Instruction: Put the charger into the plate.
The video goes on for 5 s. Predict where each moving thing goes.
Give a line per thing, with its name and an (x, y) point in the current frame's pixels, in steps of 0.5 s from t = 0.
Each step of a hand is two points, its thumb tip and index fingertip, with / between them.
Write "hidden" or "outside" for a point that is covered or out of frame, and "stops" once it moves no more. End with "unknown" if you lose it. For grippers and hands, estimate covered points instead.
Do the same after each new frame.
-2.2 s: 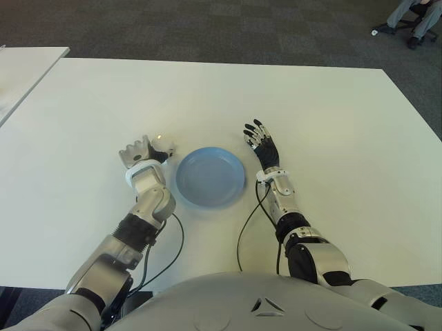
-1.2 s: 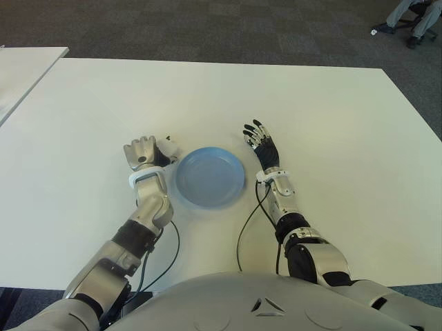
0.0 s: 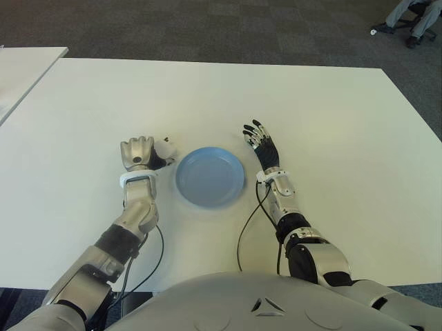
white charger: (164, 149) (161, 145) (166, 130) (172, 124) (182, 132) (193, 152) (196, 164) (198, 169) (201, 174) (204, 179) (208, 183)
left robot hand: (173, 161)/(153, 141) (168, 159)/(151, 137) (174, 145)/(155, 120) (182, 140)/(163, 112) (191, 148)/(177, 118) (197, 168)/(194, 137) (197, 179)/(200, 149) (198, 184)/(203, 154) (198, 188)/(205, 159) (203, 191)/(212, 157) (208, 193)/(219, 154)

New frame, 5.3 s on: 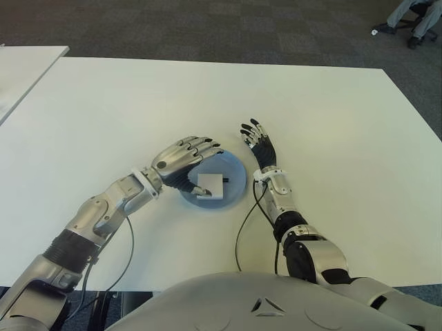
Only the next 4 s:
left robot hand: (211, 194)/(223, 152) (211, 189)/(220, 145) (208, 173)/(207, 129) (201, 138)/(180, 95) (184, 141)/(161, 113) (191, 150)/(171, 123) (193, 158)/(176, 134) (194, 156)/(180, 132) (194, 154)/(180, 130)

